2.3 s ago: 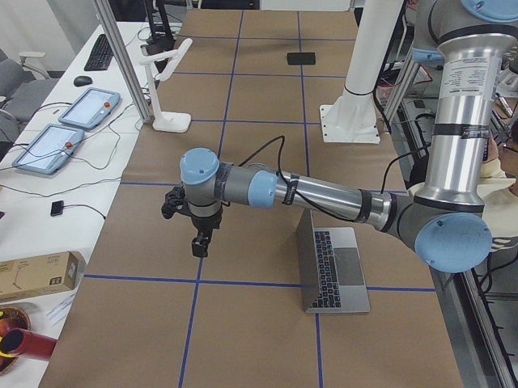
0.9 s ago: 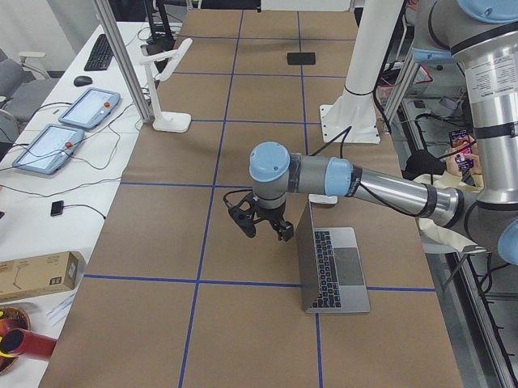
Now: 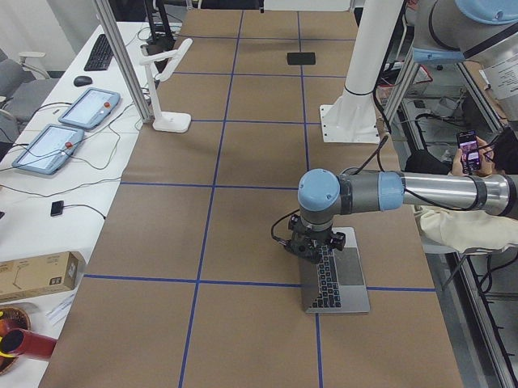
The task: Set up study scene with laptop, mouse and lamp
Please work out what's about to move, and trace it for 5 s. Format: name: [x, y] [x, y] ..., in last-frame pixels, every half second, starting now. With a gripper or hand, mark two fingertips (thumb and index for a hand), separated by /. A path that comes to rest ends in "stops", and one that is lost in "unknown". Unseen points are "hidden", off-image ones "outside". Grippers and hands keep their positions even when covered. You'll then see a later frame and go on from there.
grey open laptop: [331, 265] [331, 265] [331, 265] [331, 265] [329, 277] [296, 259] [260, 240] [233, 218] [231, 186] [227, 163] [222, 147]
hand on the right: [483, 152]/[476, 137] [483, 153]/[478, 140] [483, 153]/[479, 142] [483, 154]/[481, 145] [484, 154]/[482, 145] [480, 155]/[478, 146] [477, 156]/[473, 147] [474, 157]/[471, 147] [475, 157]/[472, 145] [476, 159]/[470, 146] [477, 162]/[465, 149]
hand on the left: [460, 151]/[461, 145] [460, 151]/[461, 146] [460, 151]/[461, 146] [461, 151]/[461, 146] [461, 151]/[462, 146] outside outside outside [456, 149]/[454, 144] [445, 160]/[442, 159] [426, 180]/[422, 184]
robot's left gripper: [330, 249]/[302, 236] [334, 259]/[305, 249] [333, 273]/[304, 262] [324, 282]/[299, 272] [302, 270]/[300, 269] [283, 255]/[281, 254] [248, 228]/[246, 227] [204, 180]/[202, 180] [204, 149]/[203, 149] [206, 130]/[205, 130] [198, 119]/[196, 119]

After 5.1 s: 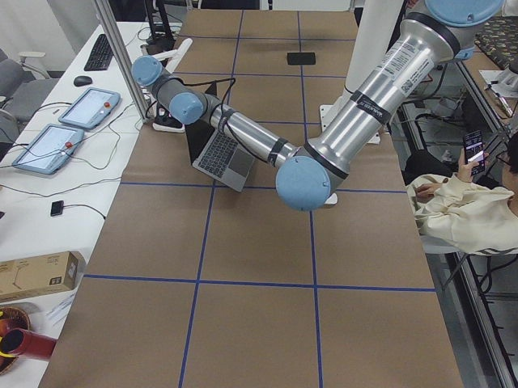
grey open laptop: [220, 142] [216, 136] [213, 132] [210, 128] [207, 124] [204, 124] [200, 125] stops
robot's left gripper: [196, 116]/[195, 116] [194, 110]/[192, 110] [187, 114]/[186, 114] [190, 109]/[188, 109] [189, 103]/[187, 103] [183, 102]/[182, 102] [192, 113]/[179, 107] [192, 137]/[173, 122] [184, 155]/[169, 134] [196, 206]/[184, 181] [180, 234]/[169, 207]

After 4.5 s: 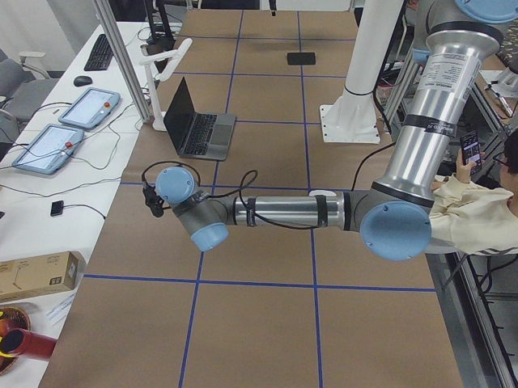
black mouse pad: [301, 58] [301, 58] [301, 58] [301, 58] [301, 58] [301, 58] [301, 58] [301, 58] [298, 58] [294, 58] [277, 58]
robot's left gripper: [196, 204]/[185, 179] [182, 232]/[170, 205] [162, 272]/[160, 242] [181, 301]/[186, 269] [191, 300]/[197, 268] [196, 303]/[203, 270] [197, 303]/[205, 271] [197, 304]/[205, 272] [198, 305]/[206, 272] stops
robot's right gripper: [274, 17]/[275, 12] [274, 17]/[275, 11] [274, 17]/[275, 11] [277, 28]/[279, 23] [288, 43]/[289, 39] [298, 52]/[297, 46] [303, 57]/[301, 49] [305, 57]/[303, 52] [304, 55]/[304, 54] [298, 50]/[298, 50] [274, 44]/[274, 44]

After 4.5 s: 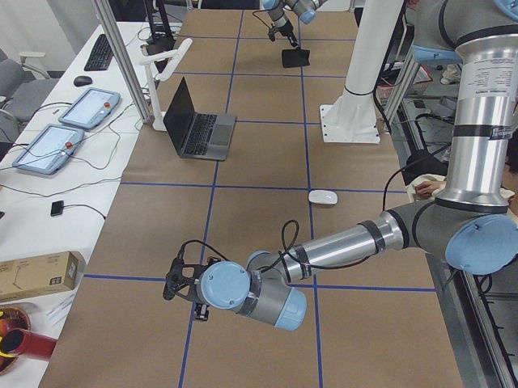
black mouse pad: [295, 58] [278, 58] [261, 59] [244, 59] [235, 75] [227, 90] [226, 96] stops
robot's left gripper: [199, 306]/[207, 273] [200, 307]/[209, 274] [201, 305]/[209, 272] [200, 304]/[209, 272] [200, 305]/[209, 272] [201, 305]/[210, 272] [200, 297]/[206, 264] [219, 261]/[219, 231] [254, 223]/[248, 197] [273, 204]/[265, 183] [290, 203]/[285, 184]
robot's right gripper: [299, 51]/[299, 51] [275, 45]/[275, 45] [259, 43]/[259, 43] [251, 55]/[251, 55] [240, 67]/[240, 67] [232, 74]/[232, 71] [234, 72]/[234, 65] [243, 69]/[244, 60] [249, 59]/[249, 50] [256, 46]/[253, 38] [260, 30]/[255, 21]

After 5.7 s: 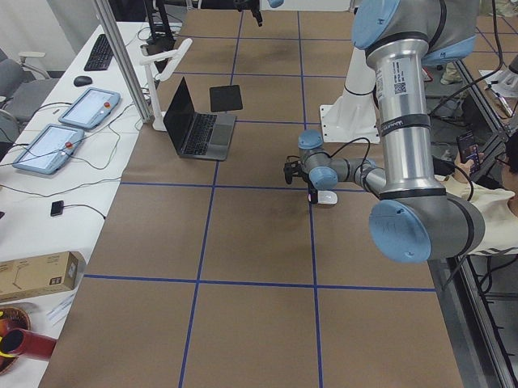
white computer mouse: [323, 197] [323, 199] [323, 199] [322, 189] [292, 147] [269, 115] [253, 97] [244, 96] [236, 95] [229, 95] [227, 98]
robot's left gripper: [313, 203]/[312, 186] [321, 210]/[320, 193] [321, 208]/[321, 197] [320, 196]/[319, 185] [291, 155]/[291, 144] [266, 120]/[267, 110] [251, 103]/[252, 94] [241, 95]/[241, 87] [233, 99]/[233, 91] [228, 100]/[228, 92] [232, 97]/[233, 83]

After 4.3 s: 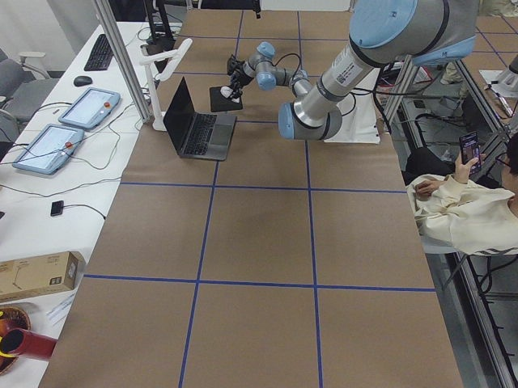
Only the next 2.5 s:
white computer mouse: [230, 94] [227, 97] [225, 100] stops
robot's left gripper: [229, 100]/[229, 92] [230, 99]/[230, 86] [244, 97]/[245, 82] [259, 105]/[260, 90] [241, 140]/[243, 125] [222, 186]/[228, 168]
robot's right gripper: [259, 19]/[255, 12] [258, 20]/[255, 13] [257, 18]/[254, 11] [252, 16]/[251, 7] stops

